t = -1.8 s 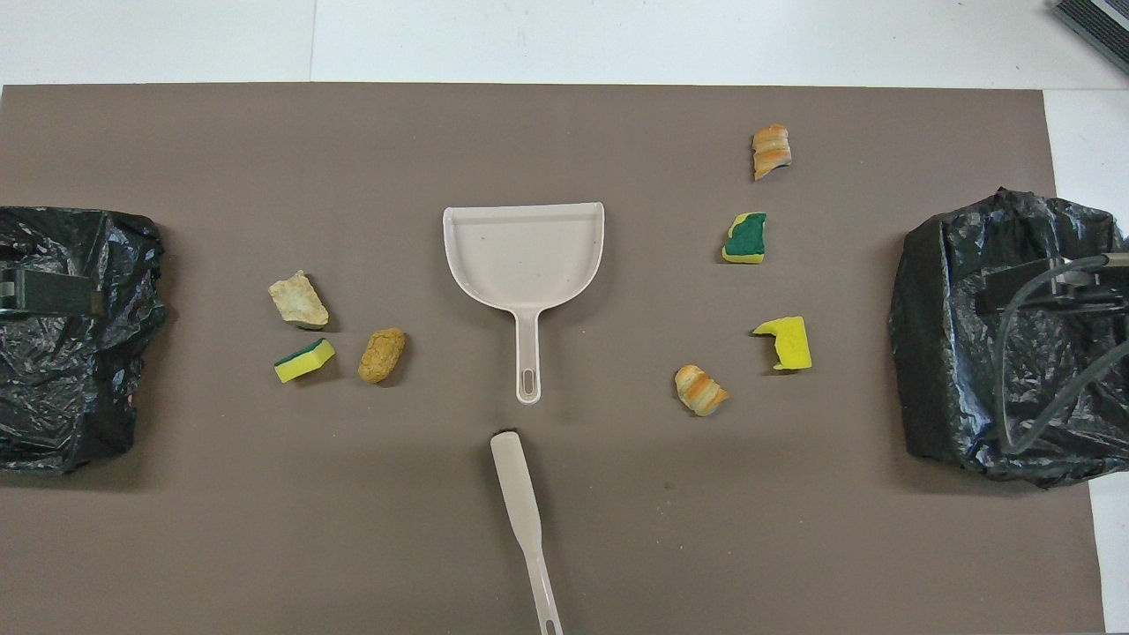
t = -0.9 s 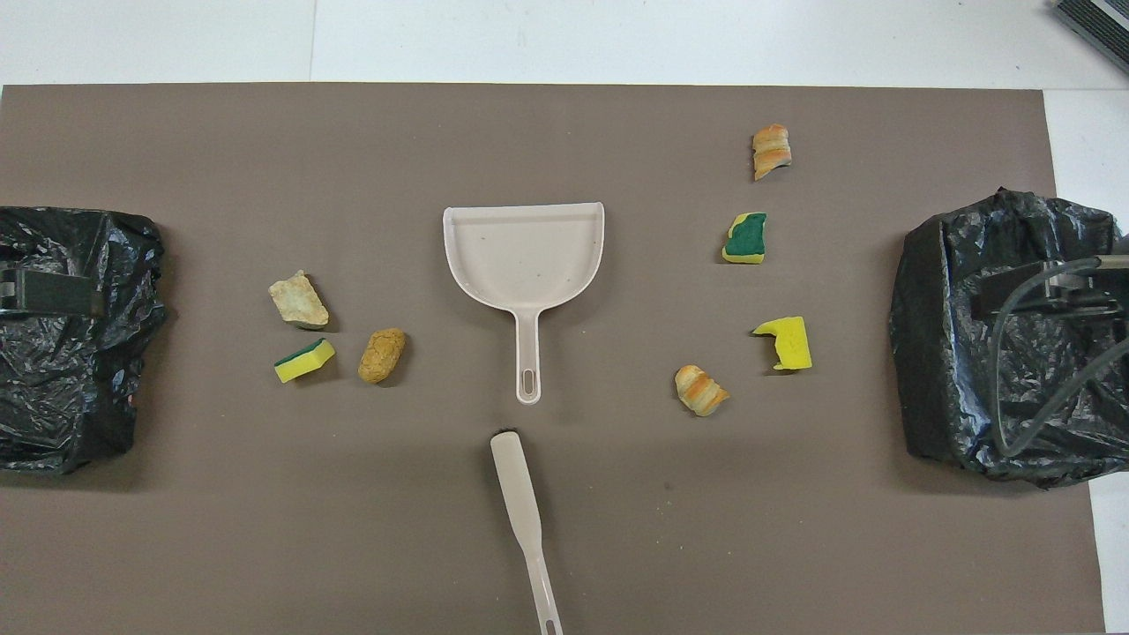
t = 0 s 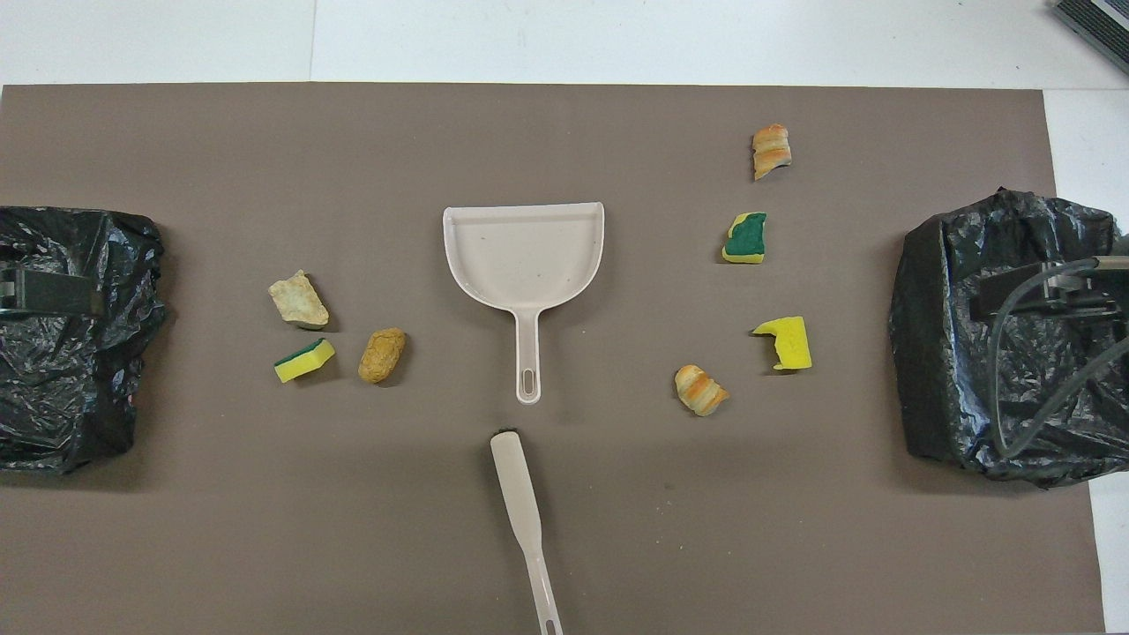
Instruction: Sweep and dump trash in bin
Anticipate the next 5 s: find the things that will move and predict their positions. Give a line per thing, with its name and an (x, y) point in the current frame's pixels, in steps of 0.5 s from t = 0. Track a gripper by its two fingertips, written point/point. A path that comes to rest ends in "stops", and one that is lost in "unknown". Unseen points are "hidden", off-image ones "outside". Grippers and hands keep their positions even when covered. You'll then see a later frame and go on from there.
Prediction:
beige hand brush: (526, 527) (526, 527) (526, 527) (526, 527) (526, 527) (526, 527) (526, 527) (526, 527) (524, 530) (489, 528) (357, 483)
robot's left gripper: (88, 303)/outside (88, 303)/outside (90, 303)/outside (211, 357)/(108, 362) (380, 441)/(288, 449) (503, 500)/(422, 509) (572, 561)/(501, 566) (574, 576)/(506, 579) (550, 577)/(531, 578) (504, 582)/(484, 583) (356, 556)/(332, 556)
robot's right gripper: (1077, 311)/(979, 307) (1077, 311)/(979, 307) (1077, 312)/(978, 308) (1077, 314)/(978, 310) (1075, 322)/(977, 318) (1054, 330)/(957, 328) (977, 301)/(888, 305) (855, 281)/(773, 281) (765, 289)/(686, 287) (743, 302)/(665, 301) (705, 308)/(628, 304)

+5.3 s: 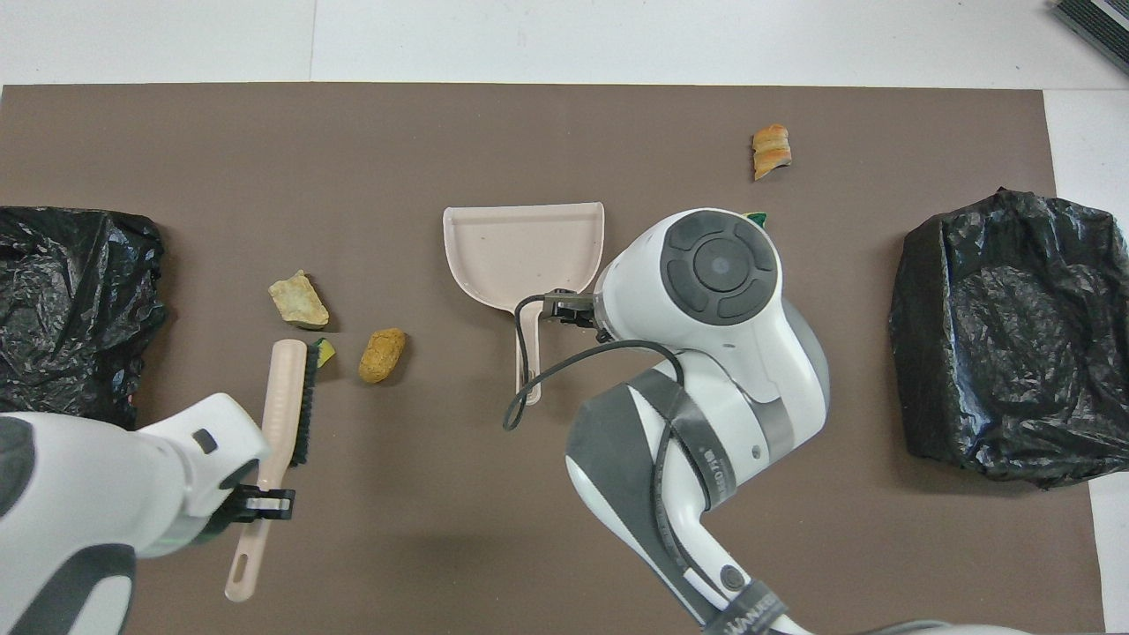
beige dustpan: (524, 270) (524, 270) (524, 270) (524, 271) (532, 266) (537, 284) (531, 342) (534, 375) (537, 384) (538, 379) (537, 372)
beige hand brush: (277, 455) (155, 337) (171, 296) (193, 305) (242, 332) (260, 352) (230, 354) (300, 381) (397, 409) (428, 413) (363, 379)
pale bread chunk: (298, 300) (298, 300) (298, 300) (298, 300) (322, 307) (353, 319) (351, 321) (374, 319) (448, 326) (518, 332) (522, 324)
yellow-green sponge piece: (303, 360) (303, 360) (303, 360) (303, 360) (319, 365) (340, 373) (339, 374) (361, 380) (426, 401) (479, 386) (475, 346)
brown nugget: (381, 355) (381, 355) (381, 355) (381, 355) (383, 355) (385, 356) (385, 356) (400, 357) (457, 369) (515, 380) (522, 373)
robot's left gripper: (272, 505)/(249, 505) (151, 392)/(128, 392) (166, 340)/(145, 338) (227, 359)/(207, 358) (284, 397)/(264, 396) (256, 376)/(235, 378) (236, 400)/(216, 405) (310, 414)/(290, 416) (407, 448)/(388, 447) (453, 456)/(433, 455) (368, 423)/(347, 426)
robot's right gripper: (643, 322)/(569, 314) (571, 344)/(502, 338) (551, 364)/(508, 364) (533, 373)/(511, 373) (575, 358)/(553, 362) (619, 363)/(601, 376) (643, 363)/(637, 385) (646, 381)/(643, 403) (646, 382)/(644, 404) (648, 377)/(646, 399) (651, 369)/(648, 391)

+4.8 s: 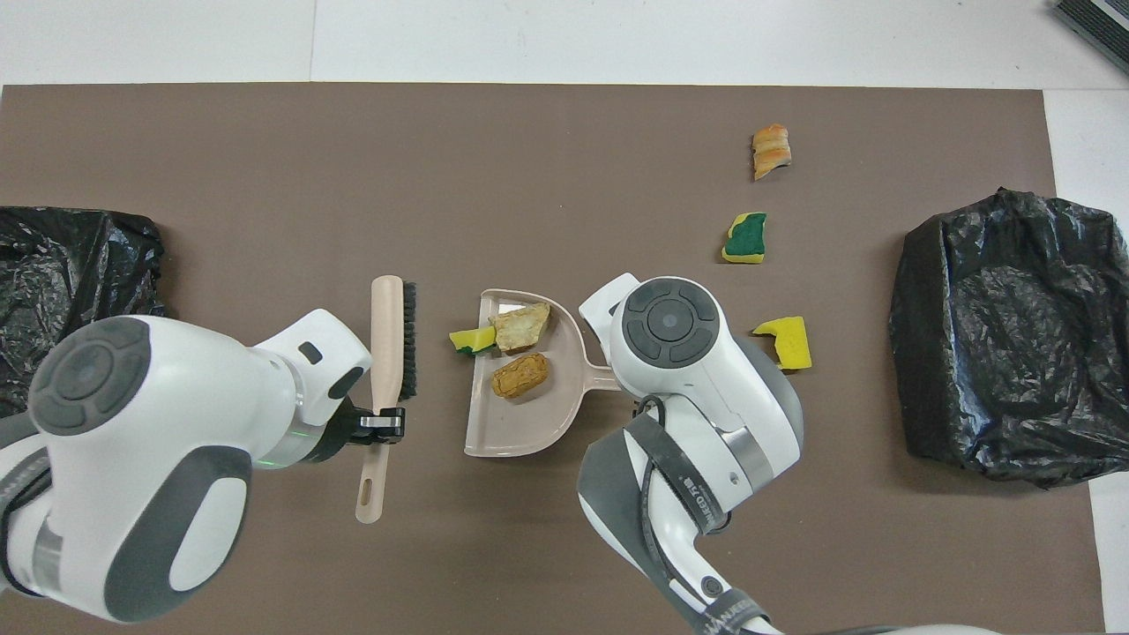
beige hand brush: (385, 386) (335, 369) (388, 407) (439, 433) (445, 426) (379, 437) (375, 459) (376, 470) stops
yellow-green sponge piece: (473, 340) (478, 353) (478, 352) (498, 359) (522, 367) stops
brown nugget: (520, 376) (524, 370) (526, 366) (543, 368) (559, 375) stops
robot's left gripper: (390, 432)/(370, 433) (340, 413)/(320, 416) (358, 436)/(339, 436) (436, 474)/(418, 471) (449, 466)/(430, 463) (374, 473)/(352, 476) (384, 511)/(363, 515) stops
robot's right gripper: (649, 371)/(646, 393) (653, 367)/(651, 389) (646, 356)/(645, 377) (657, 344)/(657, 366) (650, 348)/(650, 369) (654, 354)/(654, 360) (657, 348)/(658, 364) (654, 350)/(655, 367) (654, 354)/(656, 371) (657, 356)/(659, 378) (660, 352)/(664, 378)

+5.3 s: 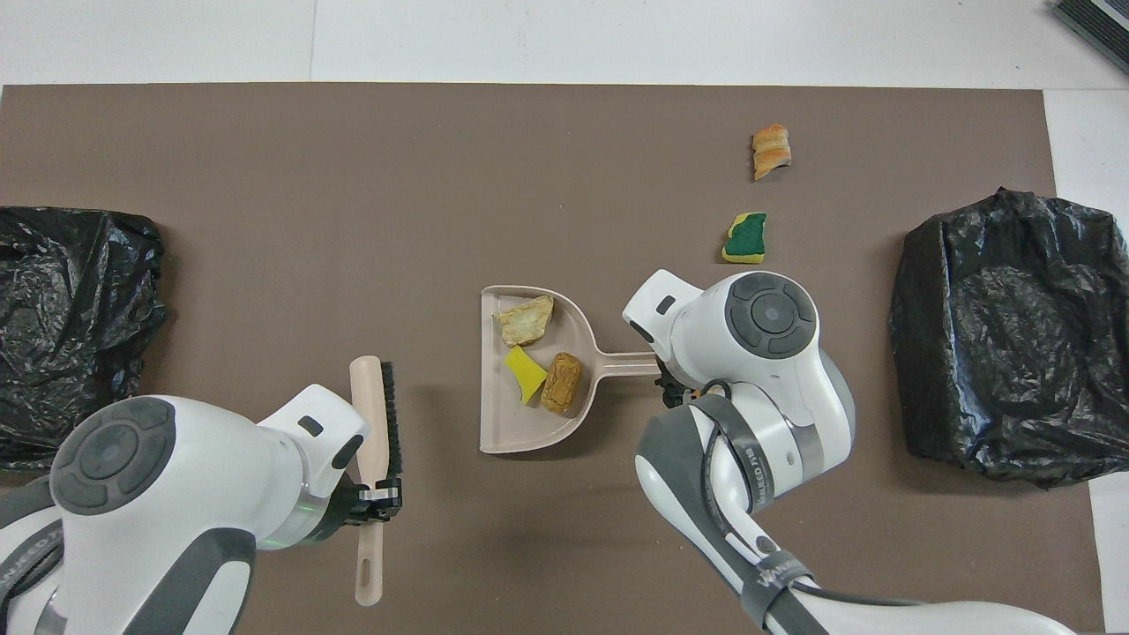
beige dustpan: (549, 369) (549, 369) (550, 373) (552, 375) (554, 376) (555, 377) (568, 381) (605, 360) (696, 349) (846, 350) (1006, 354)
beige hand brush: (374, 471) (374, 471) (374, 471) (374, 471) (374, 471) (374, 471) (374, 471) (398, 465) (450, 476) (487, 488) (502, 493)
pale bread chunk: (524, 321) (524, 321) (523, 324) (525, 327) (530, 330) (533, 336) (532, 352) (569, 335) (654, 320) (796, 318) (954, 322)
yellow-green sponge piece: (526, 374) (526, 374) (527, 376) (531, 382) (536, 389) (535, 396) (545, 417) (582, 400) (673, 388) (820, 388) (975, 393)
brown nugget: (563, 383) (563, 383) (564, 384) (572, 386) (580, 389) (580, 396) (591, 399) (630, 383) (725, 371) (876, 371) (1036, 379)
robot's left gripper: (382, 510)/(360, 514) (382, 510)/(360, 514) (382, 509)/(360, 514) (382, 509)/(360, 514) (382, 509)/(360, 514) (381, 509)/(360, 514) (381, 509)/(360, 514) (396, 496)/(376, 501) (473, 510)/(454, 514) (511, 525)/(492, 529) (515, 524)/(479, 531)
robot's right gripper: (660, 352)/(664, 378) (661, 352)/(664, 378) (661, 349)/(666, 376) (663, 348)/(668, 376) (659, 351)/(664, 381) (651, 366)/(655, 390) (667, 353)/(670, 376) (688, 339)/(690, 362) (812, 313)/(817, 339) (967, 304)/(975, 331) outside

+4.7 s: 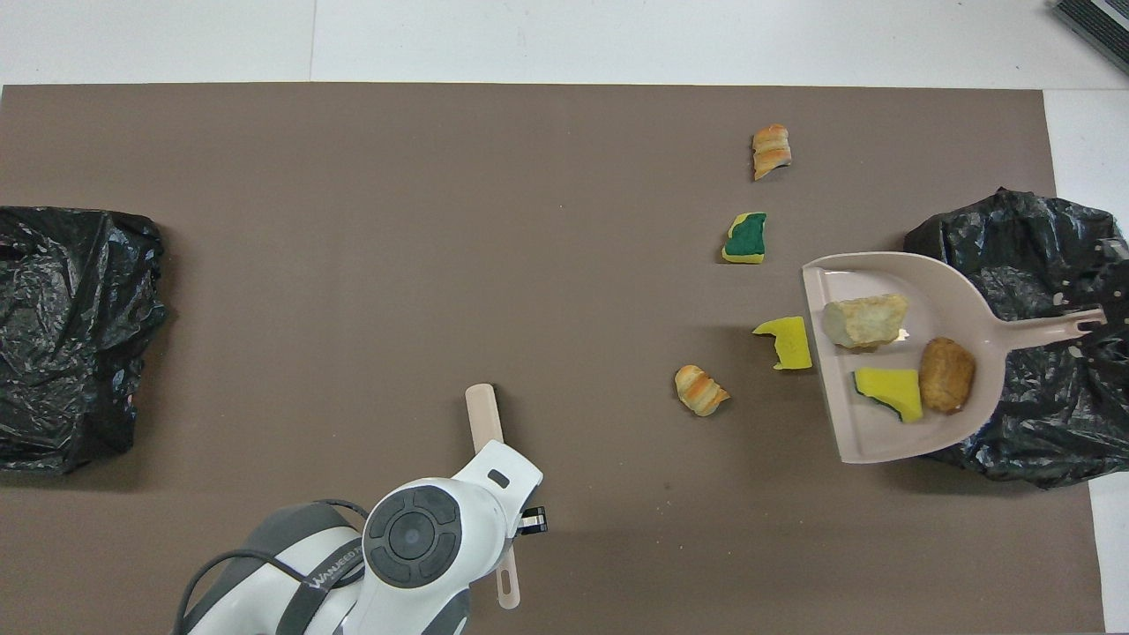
beige dustpan: (917, 353) (1057, 356) (1103, 367) (1116, 371) (1124, 371) (1073, 338) (972, 289) (834, 253) (698, 235) (606, 232) (566, 233)
pale bread chunk: (864, 321) (1005, 325) (1041, 334) (996, 324) (979, 312) (977, 309) (977, 309) hidden (977, 309) stops
yellow-green sponge piece: (889, 392) (1025, 395) (1062, 406) (1025, 411) (1029, 417) (1036, 422) stops
brown nugget: (947, 376) (1086, 383) (1112, 393) (1026, 367) (984, 355) hidden (977, 353) hidden (977, 353) stops
robot's left gripper: (511, 524)/(492, 528) (516, 523)/(458, 536) (453, 440)/(385, 466) (339, 414)/(266, 436) (234, 398)/(157, 411) (163, 361)/(72, 368) (139, 334)/(42, 340) (204, 342)/(108, 337) (149, 315)/(46, 317) (128, 313)/(24, 319) (92, 350)/outside
robot's right gripper: (1045, 313)/(1054, 340) outside outside outside outside outside (1116, 345)/(1090, 365) (904, 335)/(876, 343) (728, 318)/(702, 319) (616, 310)/(593, 307) (581, 305)/(546, 305)

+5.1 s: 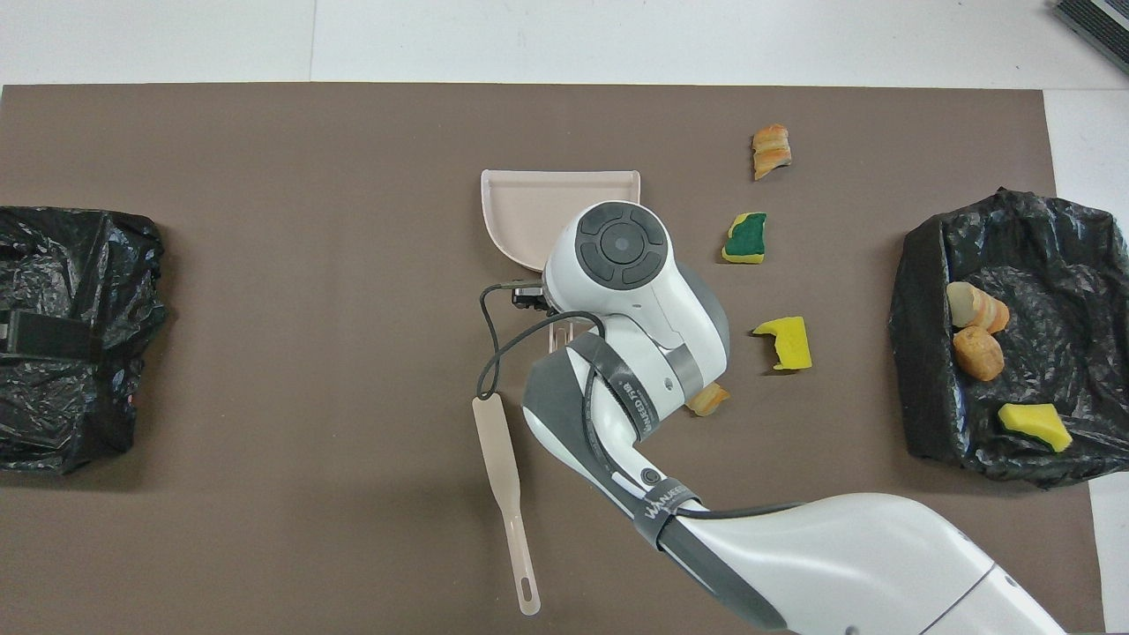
beige dustpan: (561, 233) (561, 233) (561, 233) (561, 233) (561, 233) (561, 233) (561, 233) (560, 233) (557, 233) (532, 243) (473, 263)
beige hand brush: (506, 496) (506, 496) (506, 496) (506, 496) (506, 496) (505, 496) (514, 495) (609, 491) (703, 476) (775, 403) (847, 277)
robot's left gripper: (87, 350)/outside (74, 355)/outside (97, 297)/outside (282, 285)/(188, 291) (409, 282)/(325, 291) (532, 289)/(461, 298) (567, 293)/(501, 301) (584, 300)/(527, 307) (563, 303)/(542, 305) (483, 309)/(463, 303) (388, 318)/(373, 302)
robot's right gripper: (583, 303)/(543, 302) (609, 321)/(537, 323) (590, 448)/(517, 460) (568, 533)/(500, 553) (545, 554)/(496, 571) (534, 551)/(503, 561) (552, 553)/(534, 558) (634, 562)/(613, 565) (739, 531)/(717, 529) (830, 440)/(809, 442) (887, 302)/(866, 308)

